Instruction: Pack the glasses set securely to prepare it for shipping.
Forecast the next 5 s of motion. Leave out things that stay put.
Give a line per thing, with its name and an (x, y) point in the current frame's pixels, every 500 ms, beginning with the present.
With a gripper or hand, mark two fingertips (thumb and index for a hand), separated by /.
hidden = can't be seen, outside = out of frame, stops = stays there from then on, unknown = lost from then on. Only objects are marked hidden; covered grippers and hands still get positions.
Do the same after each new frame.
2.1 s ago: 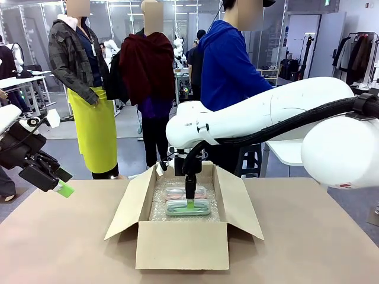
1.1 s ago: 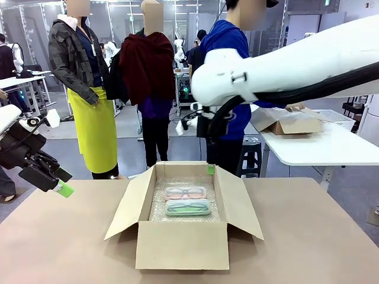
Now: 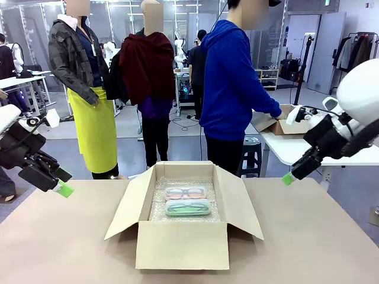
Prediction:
hand on the left: (284, 115)/(285, 118) (283, 114)/(285, 118) (282, 117)/(279, 121) (279, 118)/(277, 124) (275, 120)/(274, 127) stops
robot's left gripper: (71, 194)/(71, 179) (71, 194)/(71, 179) (71, 194)/(71, 179) (72, 181)/(69, 174) (80, 186)/(73, 194) (91, 198)/(81, 211) (91, 198)/(81, 211) (110, 199)/(100, 214) (122, 199)/(112, 215) (125, 202)/(116, 217) (127, 202)/(122, 214)

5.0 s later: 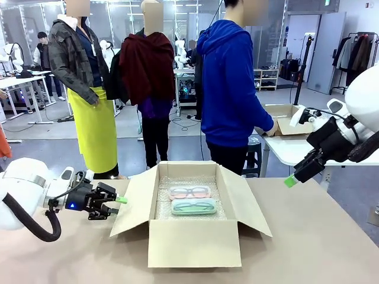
open cardboard box with glasses cases: (191, 213) (194, 213) (196, 214) (196, 214) (177, 215) (136, 212) (91, 208) (68, 212) (61, 212) stops
green glasses case: (194, 206) (197, 206) (199, 207) (200, 207) (183, 209) (148, 206) (108, 202) (84, 206) (75, 208) stops
pink glasses case: (189, 193) (192, 193) (193, 193) (194, 193) (180, 194) (147, 192) (110, 189) (89, 192) (82, 193) stops
robot's left gripper: (127, 202)/(122, 214) (123, 200)/(123, 202) (125, 200)/(125, 200) (125, 200)/(125, 200) (108, 194)/(108, 194) (75, 186)/(75, 187) (27, 186)/(27, 186) outside outside outside outside

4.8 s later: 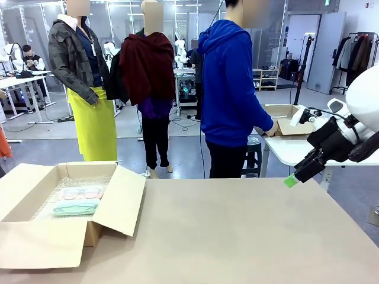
empty cardboard box lined with bubble wrap: (287, 120) (286, 120) (281, 117) (267, 117) (246, 118) (241, 147) (195, 177) (177, 213) (177, 217) stops
hand on the left: (277, 121)/(277, 127) (276, 121)/(277, 126) (268, 113)/(268, 120) (246, 111)/(245, 118) (216, 113)/(214, 121) (182, 145)/(183, 155) (169, 131)/(162, 137) (144, 165)/(139, 167) (146, 167)/(141, 169) (154, 164)/(149, 167) (197, 166)/(192, 169)
hand on the right: outside outside outside outside (261, 101)/(270, 105) (258, 124)/(266, 127) (225, 148)/(234, 152) (208, 168)/(216, 169) (212, 170)/(219, 172) (233, 166)/(228, 169) (240, 149)/(238, 152)
robot's left gripper: outside outside outside (7, 144)/(13, 146) (67, 180)/(69, 171) (82, 183)/(80, 172) stops

